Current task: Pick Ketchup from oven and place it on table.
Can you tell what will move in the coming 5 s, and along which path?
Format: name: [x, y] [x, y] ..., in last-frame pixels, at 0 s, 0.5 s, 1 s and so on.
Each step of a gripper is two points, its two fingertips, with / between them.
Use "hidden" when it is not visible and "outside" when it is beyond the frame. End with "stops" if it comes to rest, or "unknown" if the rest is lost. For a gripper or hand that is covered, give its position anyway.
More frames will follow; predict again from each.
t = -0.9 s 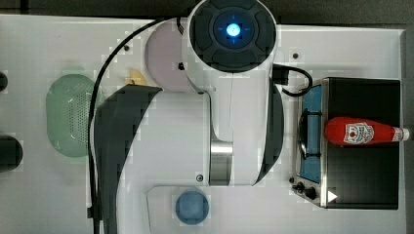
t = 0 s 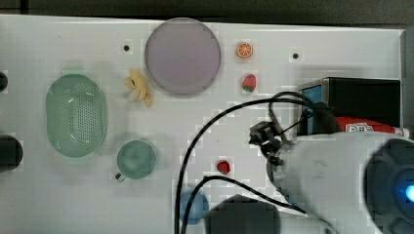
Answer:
red ketchup bottle: [364, 131] [364, 131] [364, 131] [366, 134] [359, 128] [362, 119] [290, 74] hidden hidden hidden hidden
gripper: [285, 184]/[263, 141] [336, 159]/[325, 116] [378, 149]/[375, 111] [369, 155]/[370, 122] [361, 138]/[361, 113] [370, 135]/[368, 108] [280, 88]/[263, 55] [221, 129]/[206, 111] [229, 141]/[216, 124] [220, 145]/[203, 125] [228, 124]/[209, 97]

